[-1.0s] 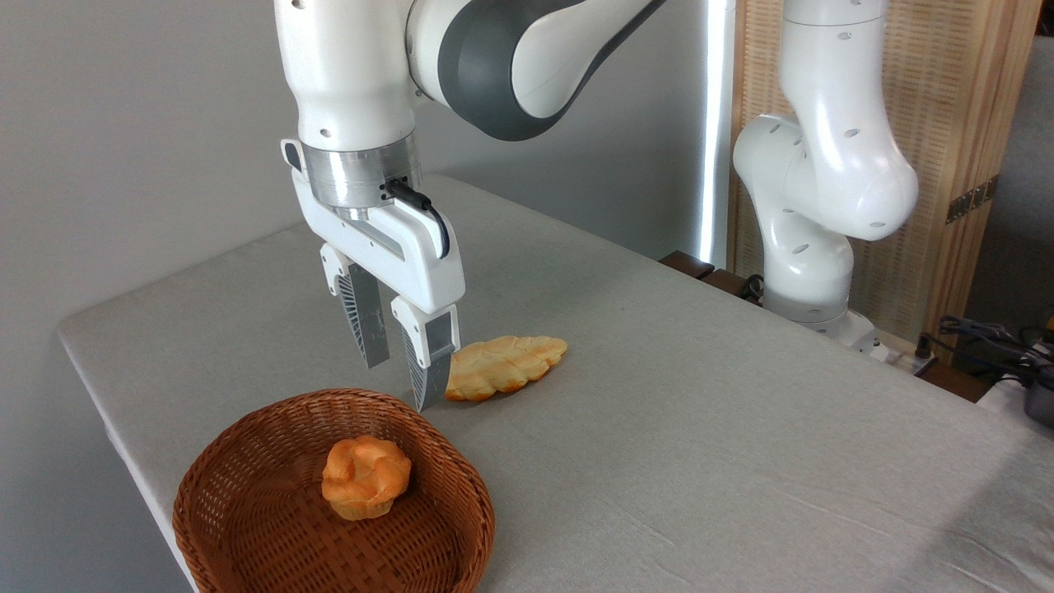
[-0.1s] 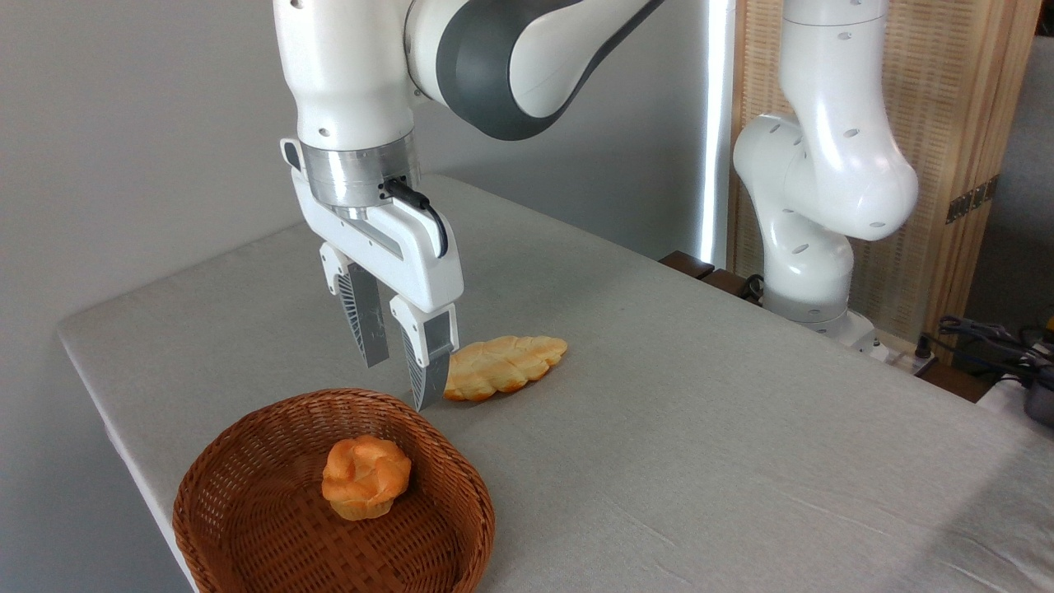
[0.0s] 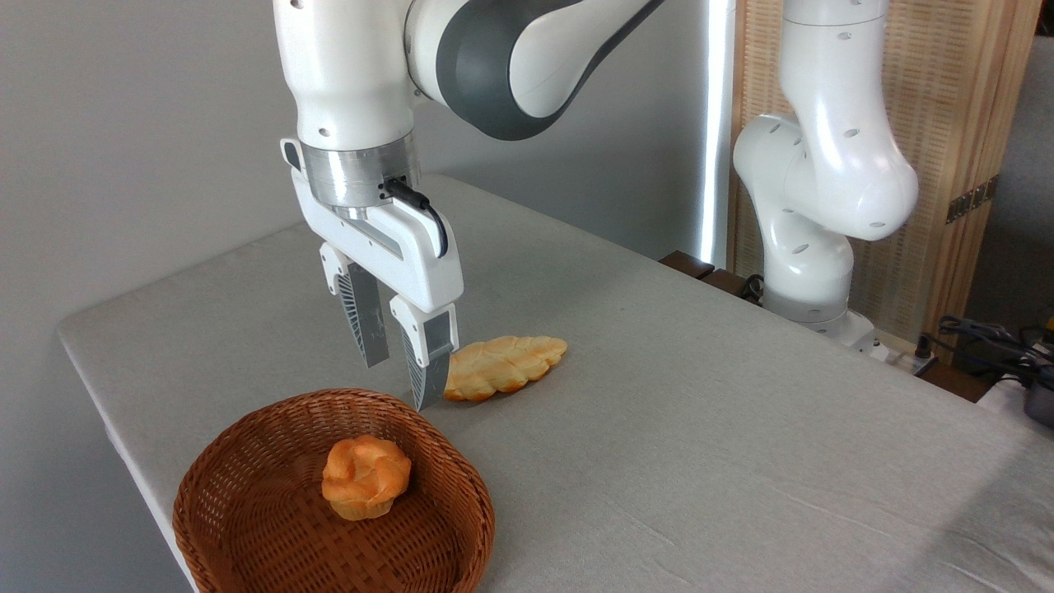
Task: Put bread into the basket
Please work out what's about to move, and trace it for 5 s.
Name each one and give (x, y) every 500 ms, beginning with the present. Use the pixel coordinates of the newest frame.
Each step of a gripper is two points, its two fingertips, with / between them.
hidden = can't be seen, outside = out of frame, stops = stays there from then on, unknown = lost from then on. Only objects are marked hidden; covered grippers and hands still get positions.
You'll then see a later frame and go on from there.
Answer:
robot gripper: (377, 364)/(427, 407) (377, 364)/(427, 407) (377, 364)/(427, 407) (377, 364)/(427, 407) (374, 361)/(423, 405) (393, 344)/(439, 388) (433, 323)/(473, 367) (449, 331)/(483, 374) (453, 342)/(484, 385) (456, 352)/(484, 397) (463, 364)/(481, 392)

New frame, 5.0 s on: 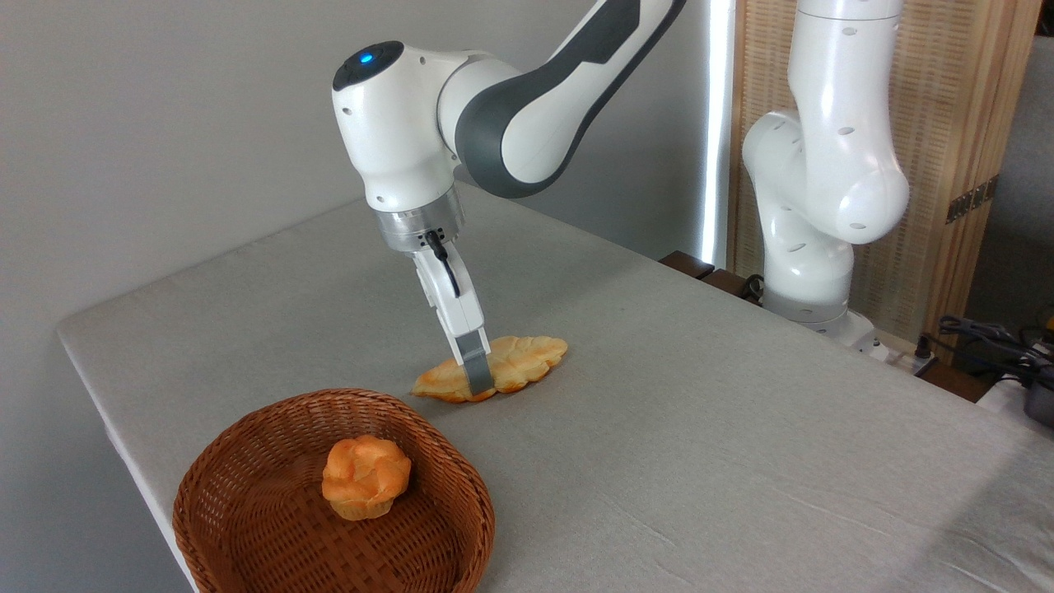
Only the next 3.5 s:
long braided bread loaf: (492, 369) (484, 364) (425, 328) (329, 371) (321, 427) (311, 453) (308, 460) (304, 467)
robot gripper: (463, 364)/(481, 392) (456, 354)/(474, 382) (400, 317)/(415, 345) (306, 354)/(324, 387) (295, 413)/(316, 451) (287, 409)/(321, 463) (320, 378)/(360, 429) (352, 348)/(399, 394)

